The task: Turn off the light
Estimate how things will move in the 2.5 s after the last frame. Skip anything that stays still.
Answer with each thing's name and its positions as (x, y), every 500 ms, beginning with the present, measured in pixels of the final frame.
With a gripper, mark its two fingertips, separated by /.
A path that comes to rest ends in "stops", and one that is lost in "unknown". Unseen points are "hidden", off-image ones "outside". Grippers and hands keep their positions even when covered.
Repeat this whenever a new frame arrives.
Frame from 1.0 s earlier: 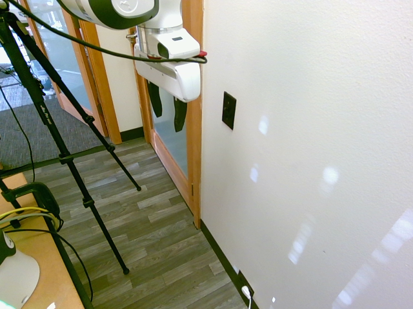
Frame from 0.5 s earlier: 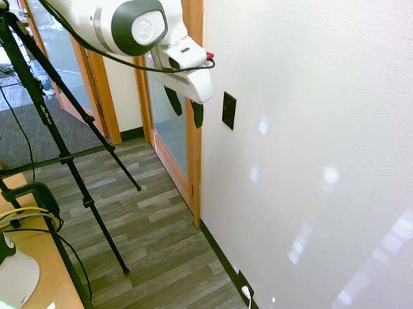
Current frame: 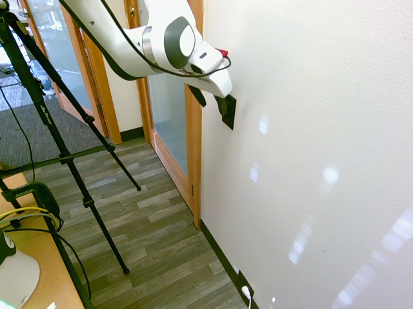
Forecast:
gripper: (231, 115)/(214, 108) (235, 113)/(219, 104) (241, 115)/(228, 105) (240, 117)/(234, 112) (237, 116)/(236, 116) (236, 123)/(236, 122)

